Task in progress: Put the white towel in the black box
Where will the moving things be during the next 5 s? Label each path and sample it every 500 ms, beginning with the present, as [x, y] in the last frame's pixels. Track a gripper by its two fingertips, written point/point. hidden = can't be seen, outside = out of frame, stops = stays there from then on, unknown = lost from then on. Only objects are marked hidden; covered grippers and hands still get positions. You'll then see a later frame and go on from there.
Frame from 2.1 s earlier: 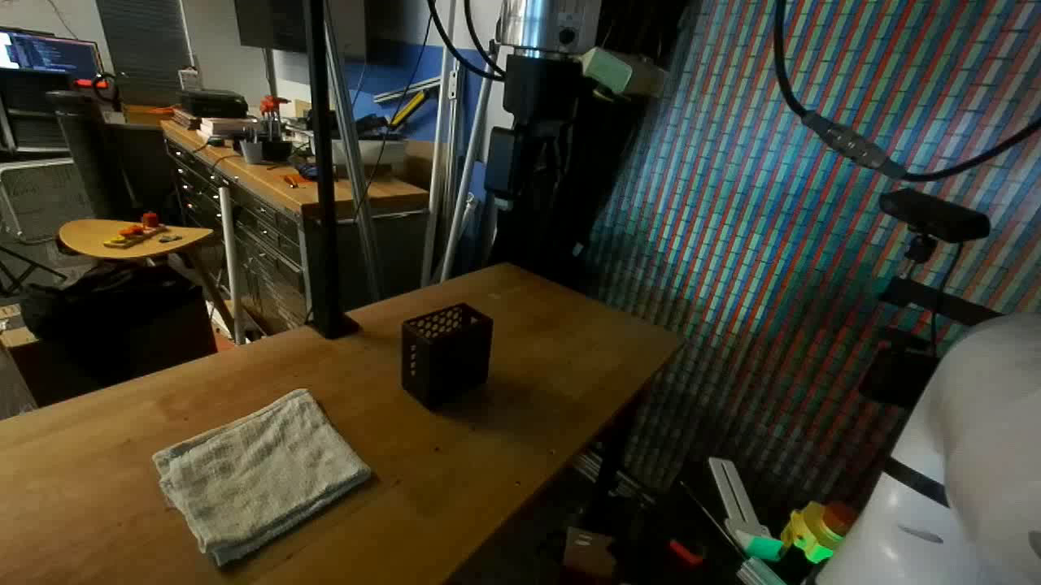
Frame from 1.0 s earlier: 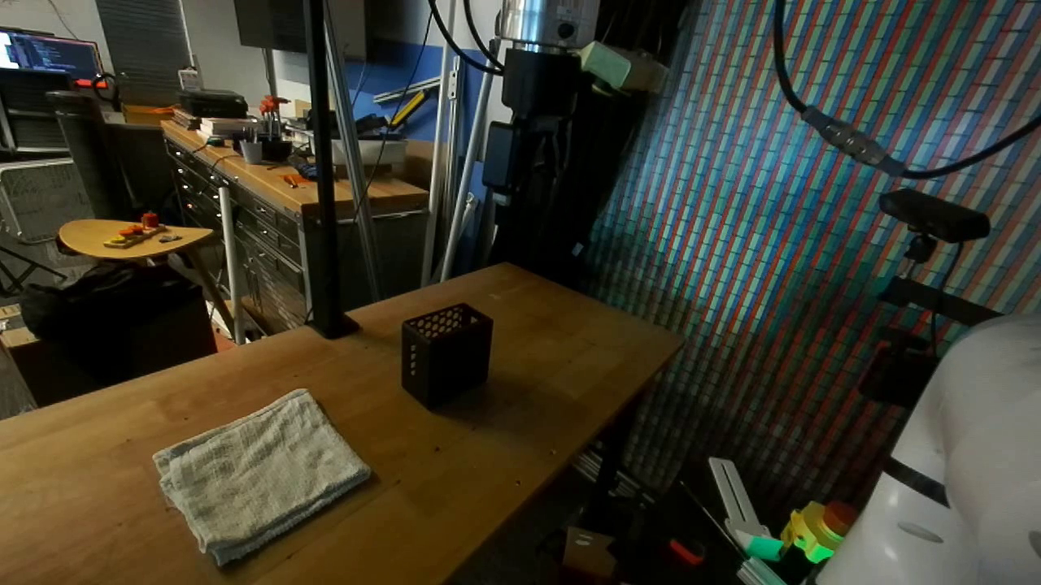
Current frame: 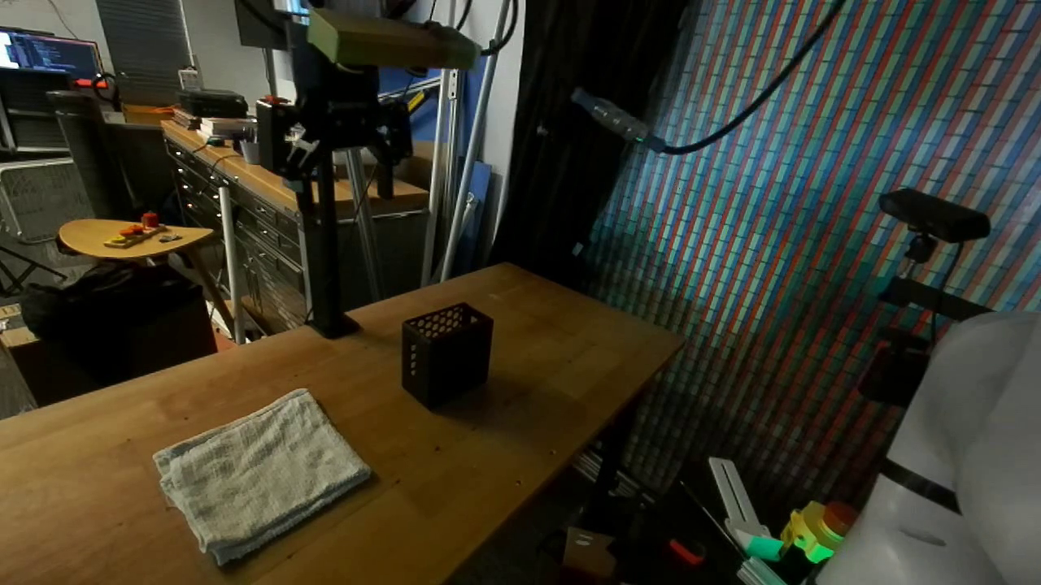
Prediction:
white towel: [262, 473] [262, 473] [262, 473] [262, 473] [262, 473] [262, 473] [262, 473] [262, 473] [262, 477] [249, 484] [244, 484]
gripper: [387, 196]/[316, 212] [315, 197]/[244, 220] [270, 246]/[201, 277] [267, 299]/[205, 336] [262, 337]/[203, 377] [262, 361]/[203, 403] [267, 402]/[209, 447] [280, 437]/[224, 484] [297, 459]/[239, 503] [277, 481]/[234, 512] [256, 502]/[244, 510]

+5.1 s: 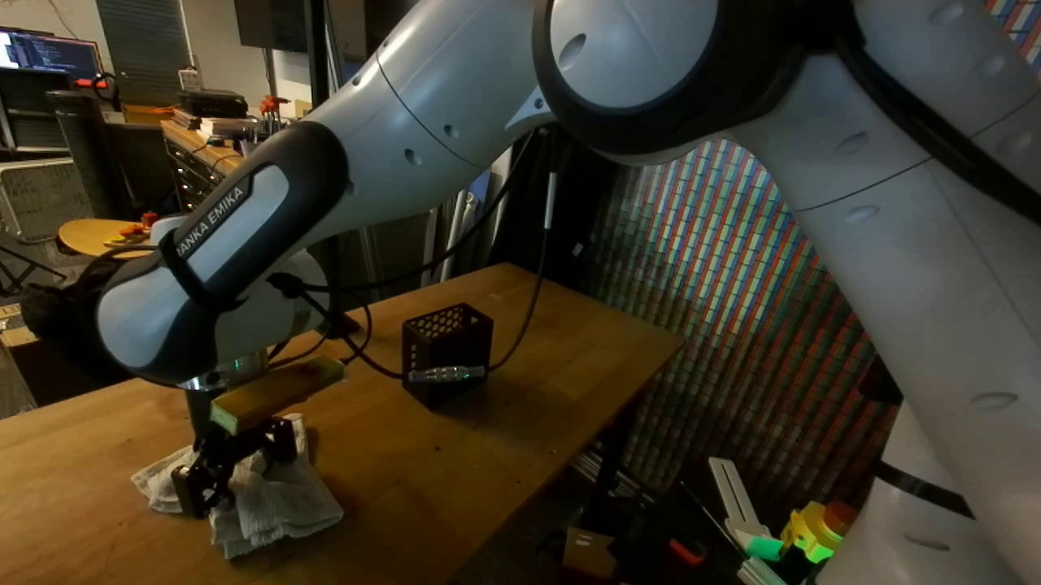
white towel: [242, 484] [227, 455] [284, 390] [345, 321] [397, 274] [420, 282] [439, 292] [428, 309] [426, 320] stops
gripper: [253, 504]/[248, 508] [243, 470]/[243, 470] [266, 376]/[266, 376] [343, 294]/[343, 294] [423, 276]/[423, 276] [454, 281]/[454, 281] [453, 297]/[453, 297] [438, 316]/[437, 316] [429, 332]/[429, 332] stops

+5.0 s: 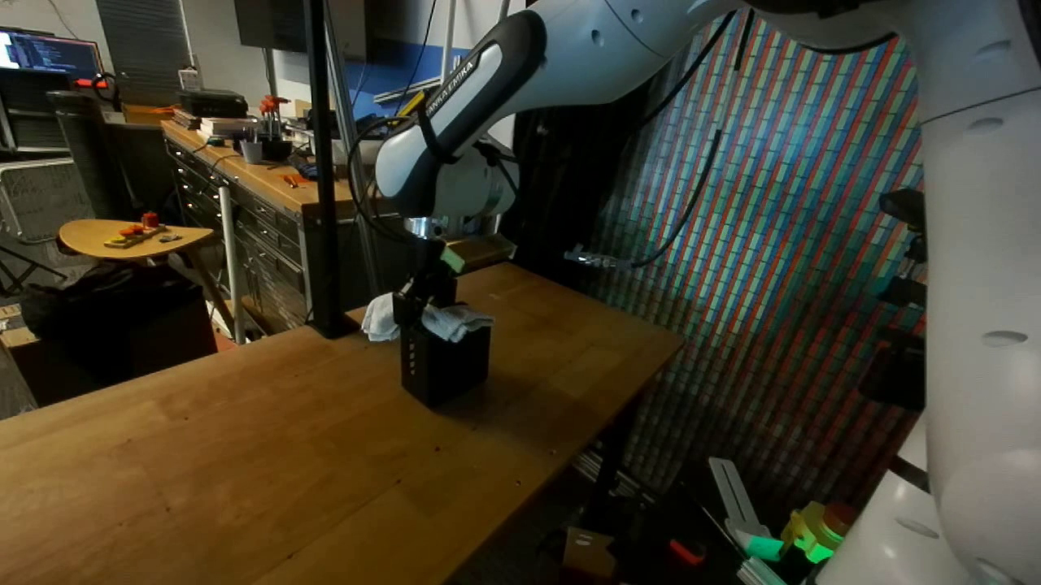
gripper: [423, 335]/[423, 335] [448, 330]/[447, 330] [444, 332]/[443, 332] [440, 333]/[439, 334] [451, 335]/[434, 346] [460, 331]/[432, 348] [455, 325]/[438, 336] [452, 309]/[439, 318] [455, 300]/[431, 316] [470, 275]/[449, 292] [461, 246]/[447, 257]

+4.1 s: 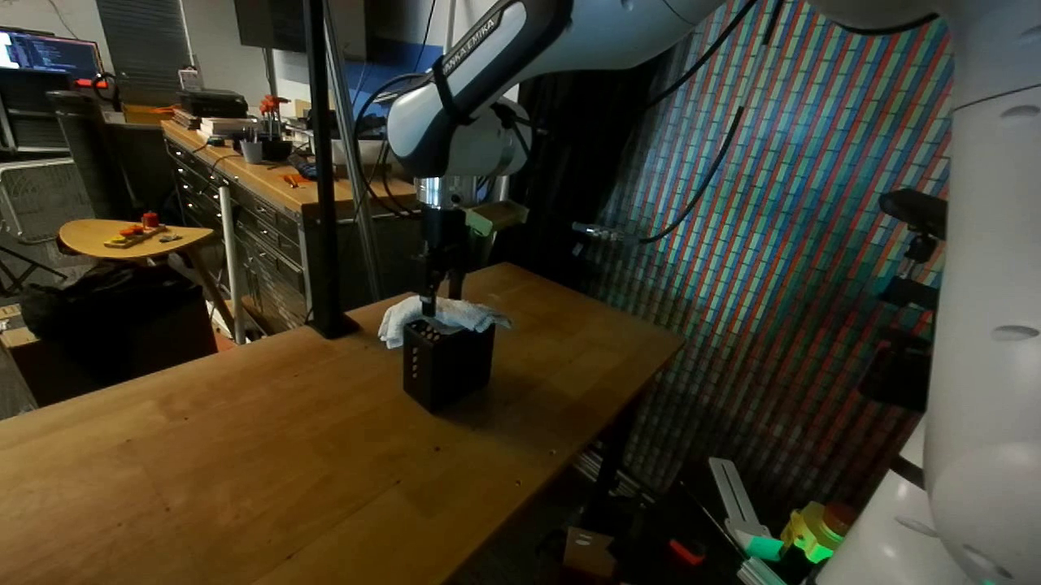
white towel: [442, 317] [442, 316] [442, 316] [442, 315] [442, 316] [440, 317] [437, 319] [429, 323] [422, 326] [420, 327] [431, 325]
gripper: [455, 299]/[432, 315] [475, 260]/[454, 278] [454, 249]/[444, 257] [445, 263]/[445, 264] [449, 279]/[448, 279] [448, 306]/[448, 307] [445, 330]/[445, 330] [435, 347]/[435, 347] [413, 367]/[413, 367] [414, 368]/[413, 368] [434, 352]/[433, 352]

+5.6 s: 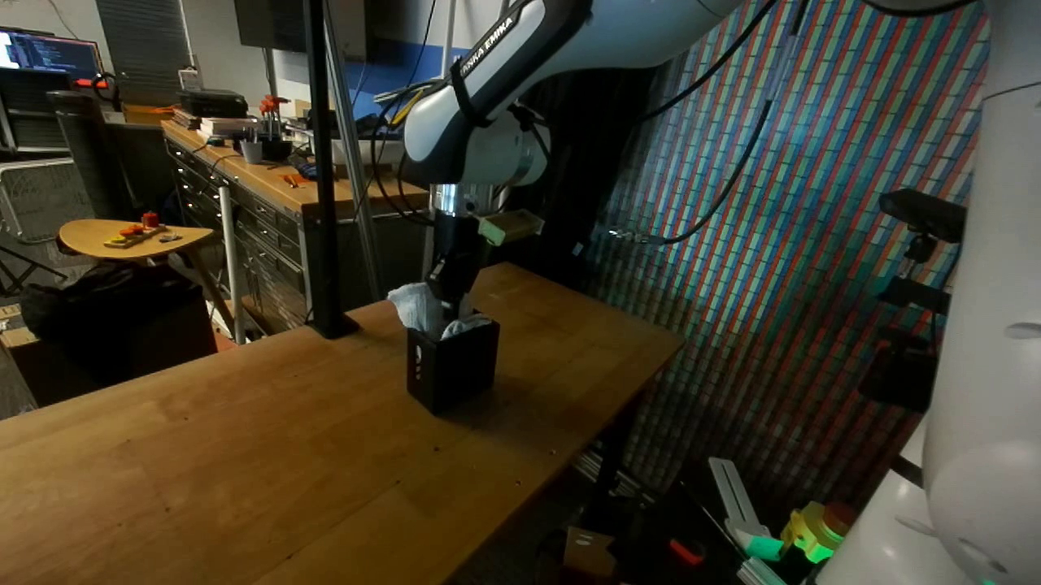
white towel: [439, 323] [439, 323] [439, 325] [430, 332] [420, 340] stops
black perforated box: [452, 359] [452, 359] [452, 359] [443, 363] [433, 367] stops
gripper: [452, 320]/[452, 320] [456, 314]/[456, 314] [449, 337]/[448, 337] [440, 364]/[440, 364] [429, 380]/[428, 380] [428, 349]/[428, 350] [426, 293]/[425, 293] [395, 268]/[394, 269] [375, 280]/[375, 281] [382, 294]/[382, 300] [387, 289]/[389, 306]

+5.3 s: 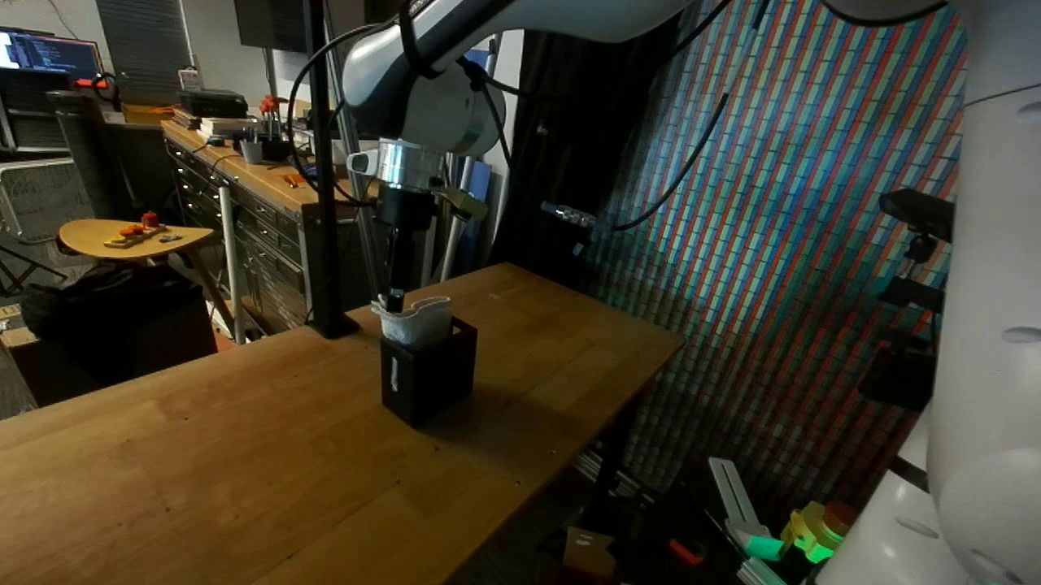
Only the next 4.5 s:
white towel: [418, 340] [418, 340] [420, 346] [419, 349] [418, 352] [417, 355] [414, 361] stops
gripper: [393, 293]/[396, 311] [396, 303]/[400, 321] [396, 323]/[398, 332] [401, 334]/[401, 335] [401, 336]/[401, 337] [409, 342]/[409, 342] [411, 350]/[411, 350] [404, 367]/[404, 367] [398, 370]/[398, 370] [400, 359]/[400, 359]

